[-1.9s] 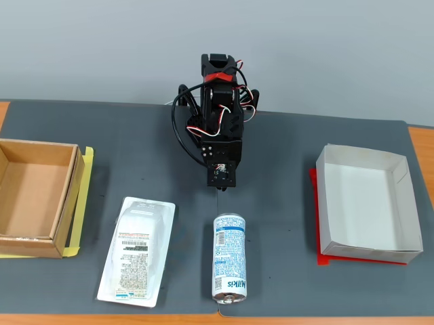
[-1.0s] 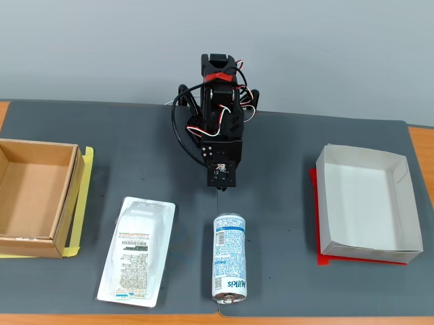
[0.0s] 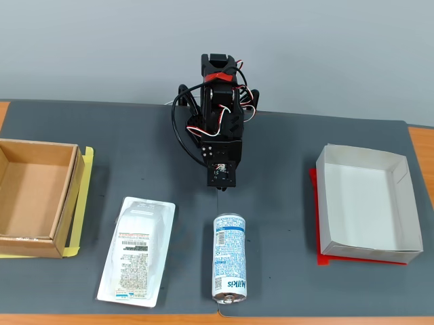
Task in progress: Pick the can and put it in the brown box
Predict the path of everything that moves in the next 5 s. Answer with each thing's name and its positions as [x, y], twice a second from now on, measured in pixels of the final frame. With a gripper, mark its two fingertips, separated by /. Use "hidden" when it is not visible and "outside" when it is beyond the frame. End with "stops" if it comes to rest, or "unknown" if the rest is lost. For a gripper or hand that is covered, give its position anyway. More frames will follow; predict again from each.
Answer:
white and blue Milkis can: [229, 258] [229, 258] [229, 258] [229, 258] [229, 258] [229, 258] [229, 258] [229, 258] [229, 258] [233, 261] [238, 256]
gripper: [221, 191]/[221, 191] [221, 191]/[221, 191] [222, 190]/[222, 190] [227, 198]/[227, 198] [249, 223]/[248, 223] [253, 233]/[221, 232] [254, 253]/[222, 252] [249, 261]/[218, 259] [243, 263]/[213, 260] [243, 265]/[227, 263] [248, 260]/[231, 261]

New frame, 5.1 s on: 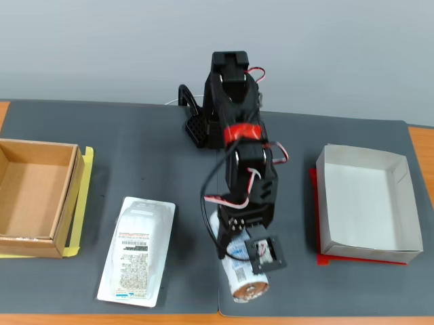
white and blue Milkis can: [239, 255] [153, 220] [53, 174] [15, 173] [4, 184] [14, 192] [39, 196] [14, 192] [29, 194] [18, 192] [19, 192]
gripper: [248, 256]/[230, 258] [161, 228]/[141, 227] [62, 163]/[45, 153] [20, 171]/[3, 161] [3, 182]/outside [9, 185]/outside [42, 180]/[30, 172] [100, 176]/[99, 176] [199, 177]/[198, 177] [232, 169]/[231, 169] [229, 171]/[228, 171]

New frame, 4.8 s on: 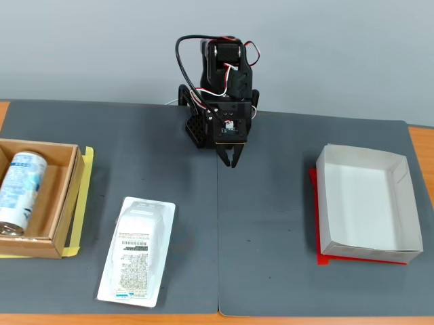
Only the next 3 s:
gripper: [230, 167]/[229, 167] [225, 181]/[224, 181] [219, 194]/[218, 194] stops

